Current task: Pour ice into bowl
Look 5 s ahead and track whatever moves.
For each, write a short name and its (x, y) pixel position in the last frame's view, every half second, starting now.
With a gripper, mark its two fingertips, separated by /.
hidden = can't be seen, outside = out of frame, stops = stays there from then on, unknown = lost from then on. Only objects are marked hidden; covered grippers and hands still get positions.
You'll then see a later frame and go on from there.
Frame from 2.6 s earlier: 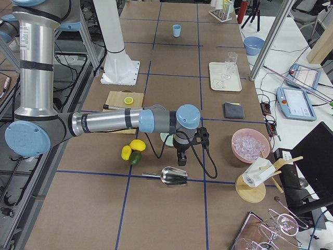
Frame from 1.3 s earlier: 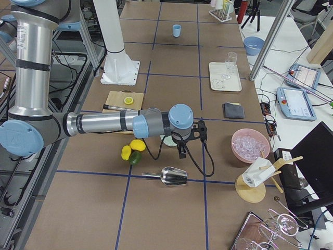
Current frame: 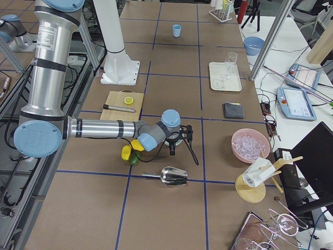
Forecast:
pale green bowl: (171, 138) (171, 138) (172, 136) (175, 127) (178, 108) (181, 81) (185, 54) (184, 56) (183, 58) stops
robot's left gripper: outside outside outside outside outside outside outside outside outside (196, 12)/(191, 15) (189, 14)/(186, 19)
robot's right gripper: (173, 137)/(173, 152) (173, 138)/(173, 152) (172, 144)/(172, 146) (174, 134)/(174, 135) (181, 107)/(181, 108) (180, 75)/(180, 75) (179, 60)/(178, 60) (176, 62)/(176, 63) (177, 57)/(172, 63) (183, 53)/(175, 63) (184, 56)/(176, 66)

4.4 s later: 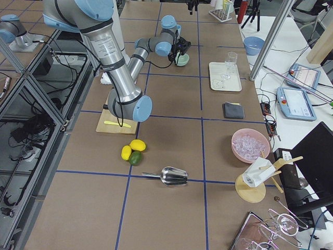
robot's left gripper: (196, 10)/(192, 13) (190, 15)/(187, 19) (185, 10)/(181, 14) (183, 12)/(180, 17) (180, 15)/(178, 20) (176, 18)/(174, 23) (174, 21)/(172, 27) (173, 24)/(171, 29) (175, 24)/(173, 29) (178, 26)/(177, 31) (180, 26)/(179, 31)
robot's right gripper: (183, 52)/(175, 62) (184, 56)/(176, 66) (184, 58)/(176, 68) (184, 58)/(177, 68) (185, 58)/(177, 68) (185, 58)/(177, 68) stops

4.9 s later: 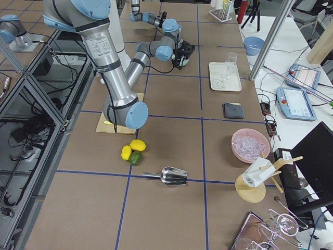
light blue cup: (177, 31) (178, 30) (179, 30) (180, 30) (181, 32) (181, 34) (182, 36) (183, 38) (184, 38) (182, 36) (180, 34)
robot's left gripper: (180, 25)/(179, 31) (181, 26)/(180, 32) (182, 27)/(181, 31) (184, 28)/(182, 32) (187, 31)/(185, 36) (188, 32)/(184, 39) (187, 38)/(183, 45) (188, 39)/(184, 47) (189, 35)/(187, 40) (186, 35)/(185, 38) (184, 35)/(183, 37)
robot's right gripper: (187, 57)/(180, 67) (187, 57)/(180, 67) (187, 57)/(180, 67) (188, 56)/(180, 66) (189, 58)/(181, 69) (192, 62)/(184, 73) (194, 66)/(186, 76) (194, 67)/(186, 78) (194, 68)/(186, 78) (194, 71)/(186, 82) (194, 72)/(186, 83)

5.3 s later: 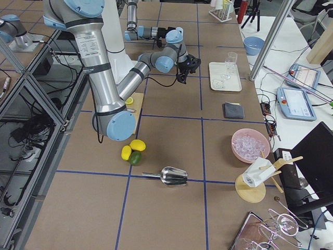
light blue cup: (179, 33) (178, 33) (176, 33) (176, 32) (176, 29) (175, 25) (176, 20) (177, 15) (181, 10) (191, 4) (202, 4)
robot's left gripper: (182, 32)/(182, 36) (181, 29)/(180, 36) (180, 30)/(180, 37) (180, 27)/(180, 36) (180, 23)/(180, 32) (180, 19)/(180, 28) (180, 13)/(180, 22) (181, 8)/(181, 17) (187, 3)/(187, 12) outside/(201, 3) outside/(212, 3)
robot's right gripper: (194, 73)/(185, 83) (194, 73)/(186, 83) (195, 73)/(186, 83) (195, 73)/(187, 83) (195, 72)/(187, 83) (195, 71)/(187, 82) (195, 70)/(187, 81) (195, 70)/(186, 80) (194, 68)/(186, 79) stops

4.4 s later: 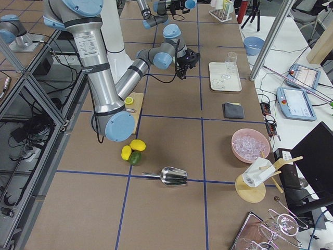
light blue cup: (190, 4) (201, 4) (207, 4) (204, 7) (199, 11) (192, 17) (185, 23) (181, 25) (178, 26) stops
robot's left gripper: outside/(198, 4) outside/(211, 2) (215, 1)/(211, 10) (209, 6)/(205, 13) (204, 9)/(202, 14) (196, 16)/(194, 21) (188, 24)/(187, 27) (184, 23)/(184, 27) (181, 24)/(180, 28) stops

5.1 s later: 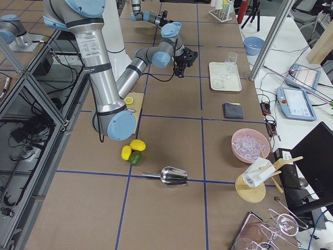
robot's left gripper: (180, 26)/(179, 30) (178, 26)/(177, 32) (177, 25)/(175, 31) (174, 24)/(170, 29) (171, 20)/(166, 25) (180, 12)/(174, 18) (192, 11)/(187, 18) (201, 7)/(196, 13) (202, 5)/(197, 10) stops
robot's right gripper: (191, 66)/(183, 76) (191, 65)/(183, 76) (191, 64)/(183, 75) (191, 64)/(183, 75) (190, 64)/(182, 75) (189, 61)/(181, 72) (186, 58)/(179, 68) (182, 56)/(176, 66) (180, 57)/(175, 65) (180, 60)/(175, 67) (178, 65)/(177, 67)

